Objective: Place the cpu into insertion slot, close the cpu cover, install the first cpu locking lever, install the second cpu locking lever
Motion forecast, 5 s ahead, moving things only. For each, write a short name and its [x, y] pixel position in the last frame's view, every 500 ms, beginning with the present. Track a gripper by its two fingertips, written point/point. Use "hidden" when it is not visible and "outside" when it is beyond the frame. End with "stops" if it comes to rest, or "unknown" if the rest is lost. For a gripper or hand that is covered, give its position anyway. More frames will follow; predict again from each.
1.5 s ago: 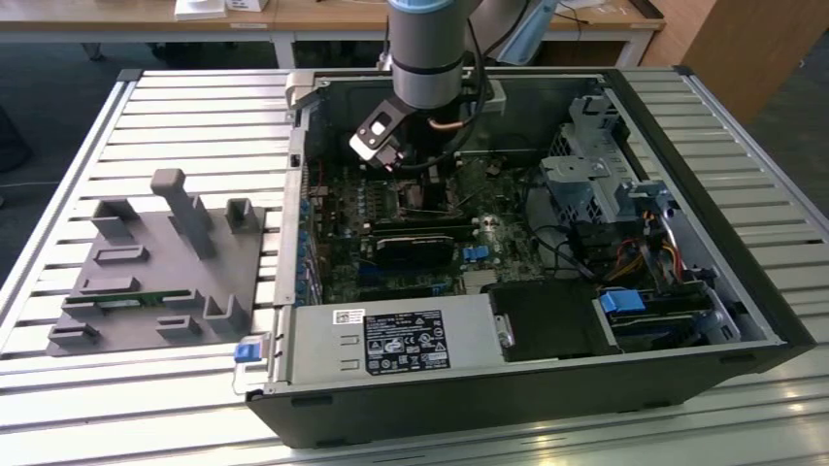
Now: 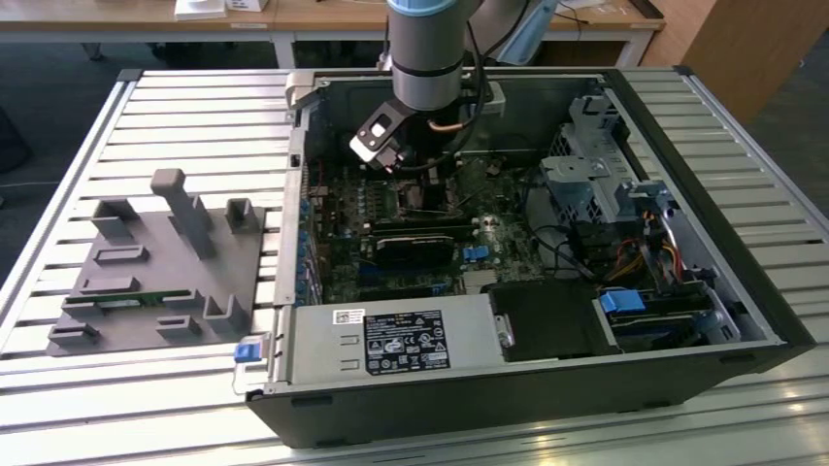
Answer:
gripper: [429, 211]/[425, 188] [429, 212]/[425, 186] [429, 212]/[425, 186] [429, 211]/[424, 185] [429, 211]/[424, 185] [429, 209]/[425, 183] [429, 205]/[425, 179] [429, 205]/[426, 187] [429, 201]/[427, 191] [427, 195]/[427, 195] [427, 194]/[427, 193]

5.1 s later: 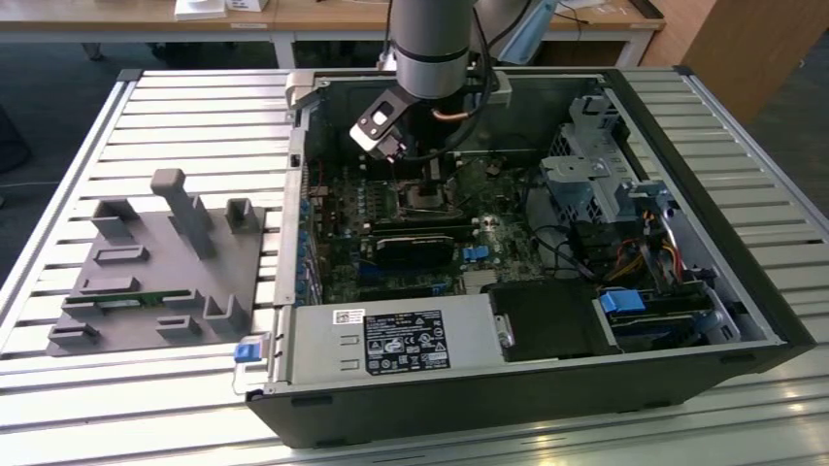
gripper: [427, 194]/[427, 193] [427, 193]/[427, 193] [427, 191]/[427, 191] [427, 188]/[427, 188] [427, 186]/[427, 186] [427, 183]/[427, 183] [427, 180]/[427, 180] [427, 176]/[427, 176] [428, 170]/[428, 170] stops

